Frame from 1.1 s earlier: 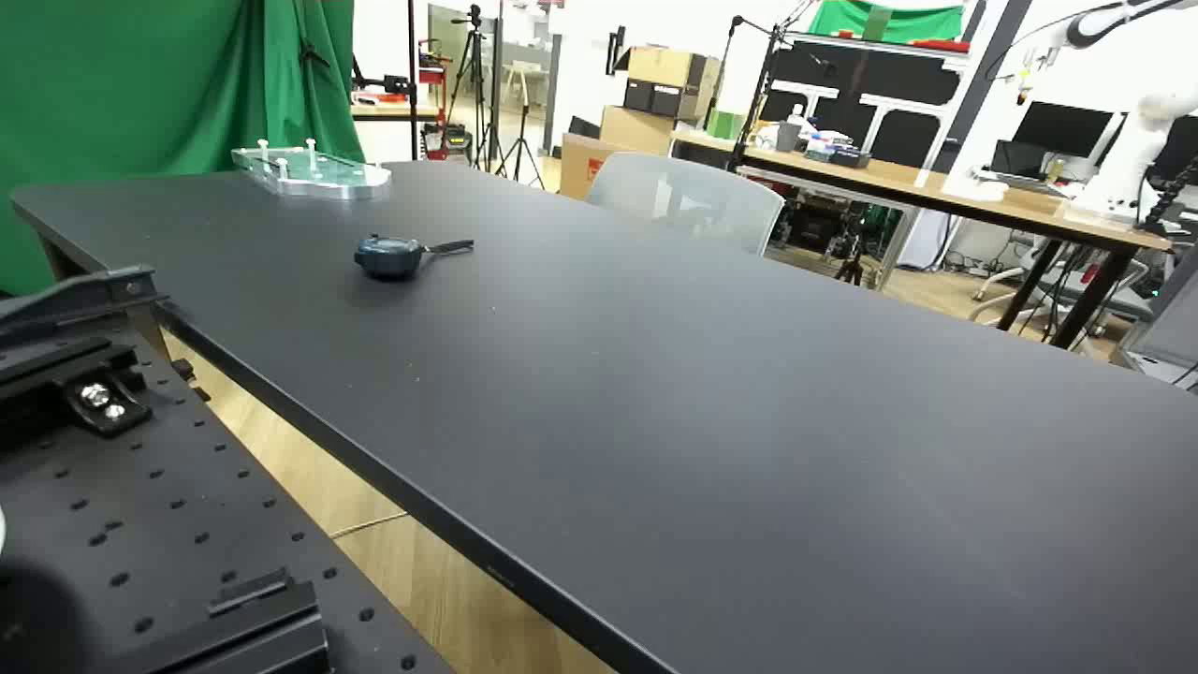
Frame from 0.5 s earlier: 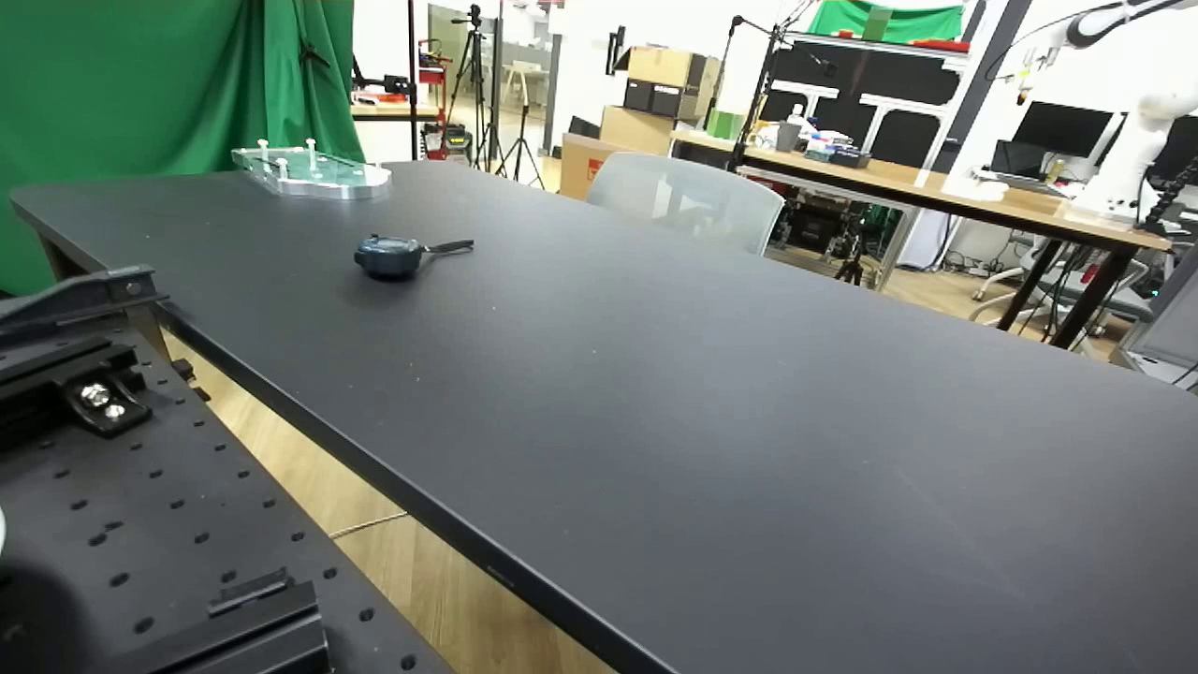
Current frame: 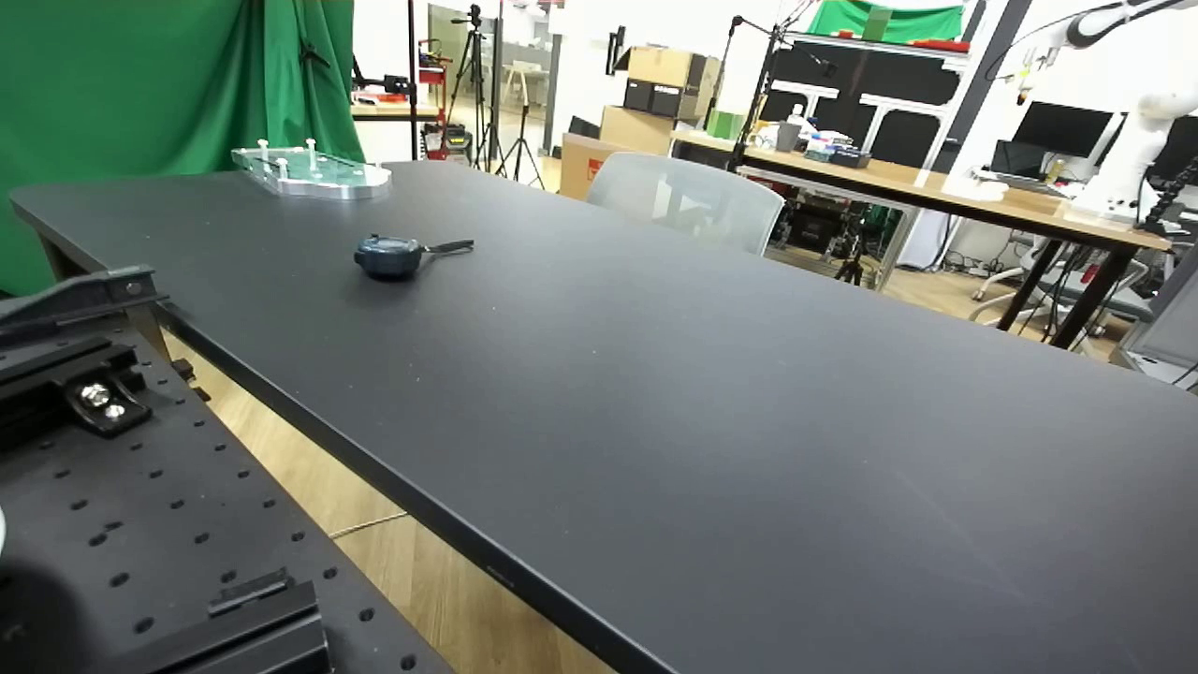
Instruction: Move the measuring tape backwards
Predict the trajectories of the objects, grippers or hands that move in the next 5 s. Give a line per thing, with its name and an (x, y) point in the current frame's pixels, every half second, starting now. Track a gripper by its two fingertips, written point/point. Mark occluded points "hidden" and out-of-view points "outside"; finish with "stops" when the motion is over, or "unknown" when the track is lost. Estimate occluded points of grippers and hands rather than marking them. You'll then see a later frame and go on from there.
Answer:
black two-finger gripper: outside outside outside (391, 34)/(509, 32) (306, 82)/(420, 89) (226, 141)/(336, 157) (251, 192)/(357, 210) (293, 230)/(391, 243) (352, 225)/(446, 227) (338, 244)/(431, 248) (339, 255)/(419, 257)

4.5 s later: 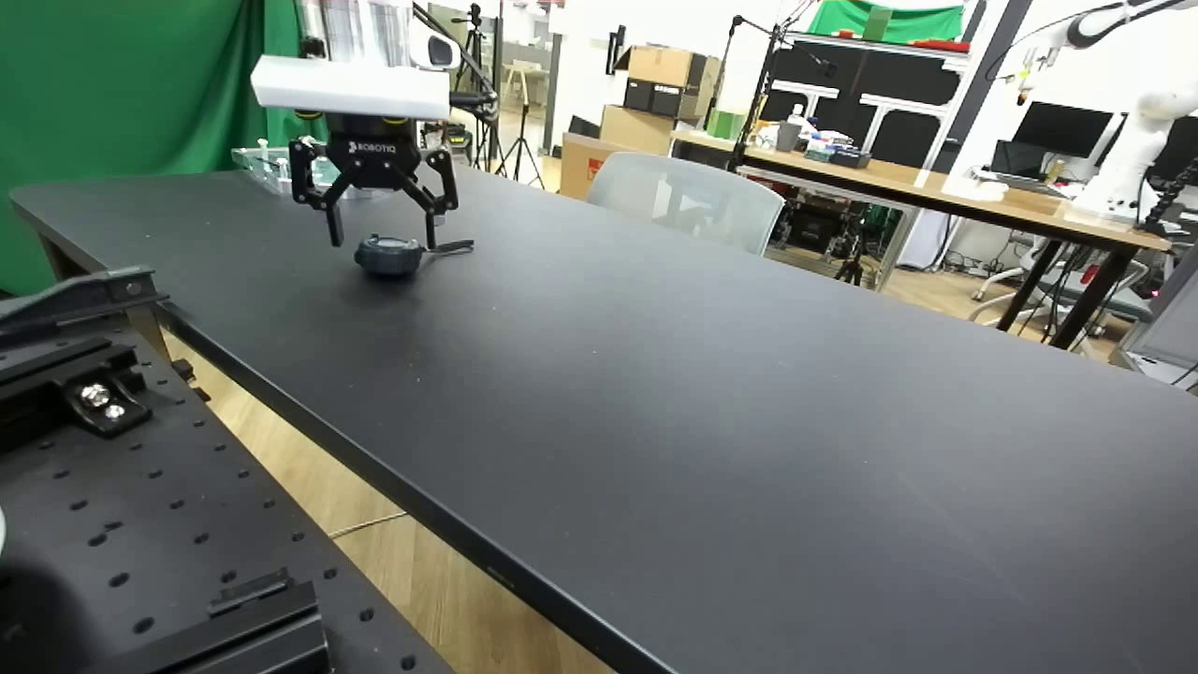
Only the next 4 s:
dark blue measuring tape: (391, 257) (384, 252) (380, 248) (394, 239) (410, 232) (425, 225) (434, 221) stops
black two-finger gripper: (337, 245)/(431, 249) (339, 255)/(418, 258) (343, 263)/(410, 265) (360, 252)/(422, 256) (376, 236)/(441, 241) (391, 219)/(460, 226) (399, 173)/(474, 178) (390, 80)/(478, 85) (386, 32)/(481, 37)

